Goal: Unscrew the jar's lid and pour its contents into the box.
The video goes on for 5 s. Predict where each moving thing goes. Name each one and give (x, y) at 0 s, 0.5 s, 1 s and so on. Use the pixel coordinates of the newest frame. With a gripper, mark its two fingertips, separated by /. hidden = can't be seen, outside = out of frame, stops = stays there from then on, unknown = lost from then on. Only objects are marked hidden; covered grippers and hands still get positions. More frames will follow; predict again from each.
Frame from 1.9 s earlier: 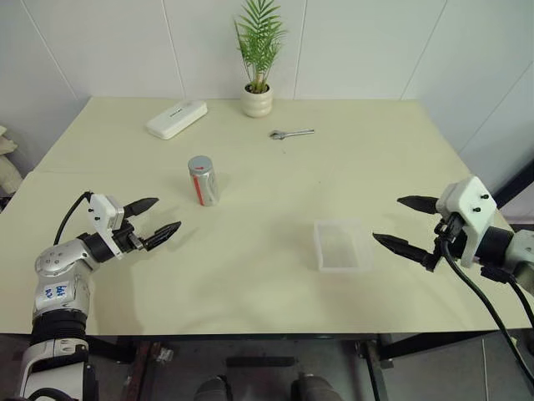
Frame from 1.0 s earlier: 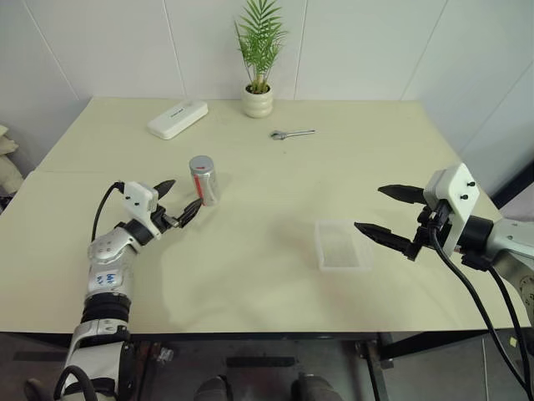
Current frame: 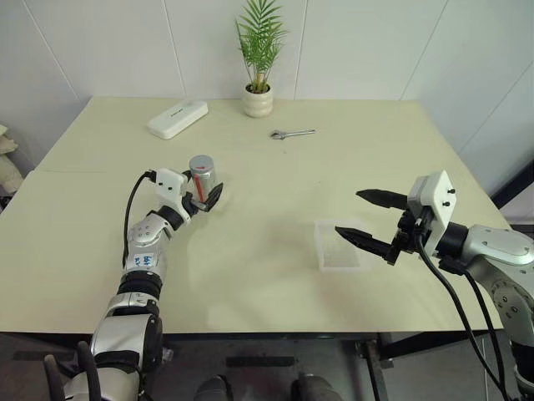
clear jar with red stripe: (204, 183) (207, 183) (212, 182) (226, 189) (252, 198) (267, 203) (268, 205) (267, 207) (266, 216) (265, 225) (260, 230)
gray lid with red arrow: (201, 165) (204, 165) (208, 163) (223, 172) (250, 178) (267, 182) (268, 184) (267, 185) (265, 194) (264, 202) (259, 208)
left gripper: (198, 169)/(223, 183) (200, 169)/(226, 181) (202, 169)/(221, 177) (217, 174)/(233, 188) (245, 181)/(258, 199) (261, 185)/(270, 206) (262, 186)/(271, 208) (261, 188)/(270, 211) (261, 195)/(268, 220) (261, 202)/(267, 230) (256, 205)/(261, 235)
right gripper: (355, 193)/(335, 227) (355, 187)/(335, 223) (355, 187)/(335, 222) (336, 178)/(313, 215) (299, 159)/(268, 192) (279, 156)/(246, 185) (278, 158)/(244, 185) (267, 167)/(244, 189) (261, 175)/(244, 202) (255, 182)/(244, 215) (246, 186)/(234, 230)

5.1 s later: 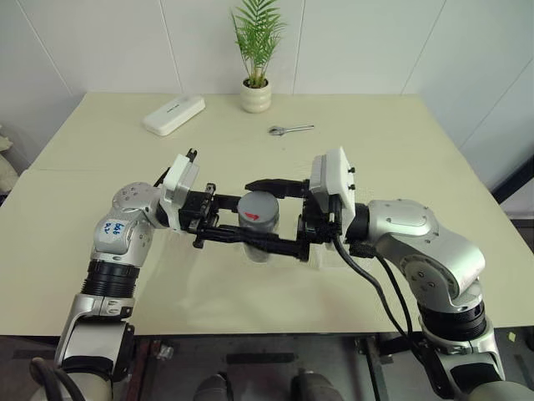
left gripper: (255, 206)/(259, 236) (254, 207)/(257, 237) (258, 209)/(261, 238) (261, 208)/(264, 237) (262, 206)/(266, 234) (261, 206)/(264, 233) (262, 204)/(265, 233) stops
right gripper: (244, 186)/(231, 233) (234, 180)/(223, 236) (239, 178)/(227, 233) (246, 176)/(235, 227) (262, 174)/(250, 221) (293, 175)/(279, 219) (274, 174)/(260, 222) (246, 172)/(231, 220) (250, 171)/(233, 215) (265, 175)/(249, 221) (279, 180)/(264, 225)

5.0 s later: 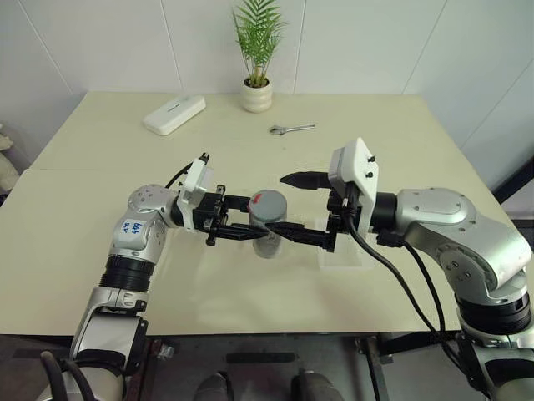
right gripper: (279, 180)/(264, 225) (295, 185)/(280, 229) (273, 174)/(257, 218) (254, 172)/(238, 213) (258, 173)/(241, 215) (263, 176)/(247, 219) (265, 180)/(249, 223) (265, 180)/(249, 224) (261, 188)/(252, 219) stops

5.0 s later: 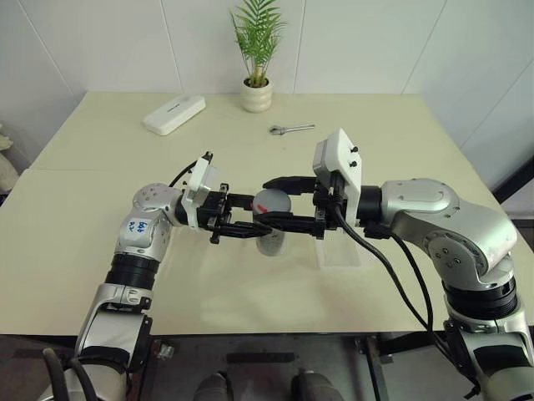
gray lid with red arrow: (272, 205) (270, 200) stops
right gripper: (262, 185)/(253, 217) (259, 181)/(251, 213) (257, 181)/(250, 212) (255, 180)/(249, 212) (254, 178)/(248, 210) (256, 175)/(247, 206) (259, 175)/(246, 205) (259, 177)/(243, 205) (260, 177)/(243, 204) stops

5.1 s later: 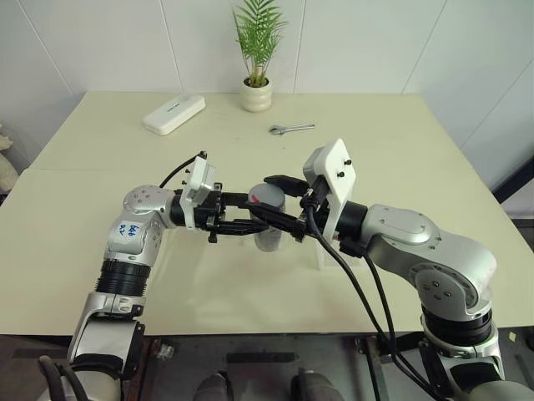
right gripper: (264, 179)/(245, 203) (266, 181)/(248, 205) (265, 181)/(249, 206) (264, 181)/(250, 208) (262, 183)/(247, 209) (262, 184)/(247, 210) (265, 181)/(246, 210) (271, 175)/(245, 211) (270, 175)/(245, 212) stops

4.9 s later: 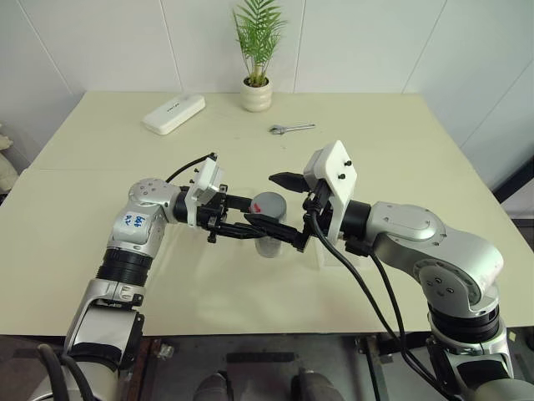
right gripper: (269, 177)/(244, 216) (270, 175)/(246, 211) (273, 176)/(249, 213) (276, 178)/(253, 215) (279, 179)/(257, 217) (283, 182)/(262, 221) (275, 182)/(254, 223) (271, 183)/(252, 223) stops

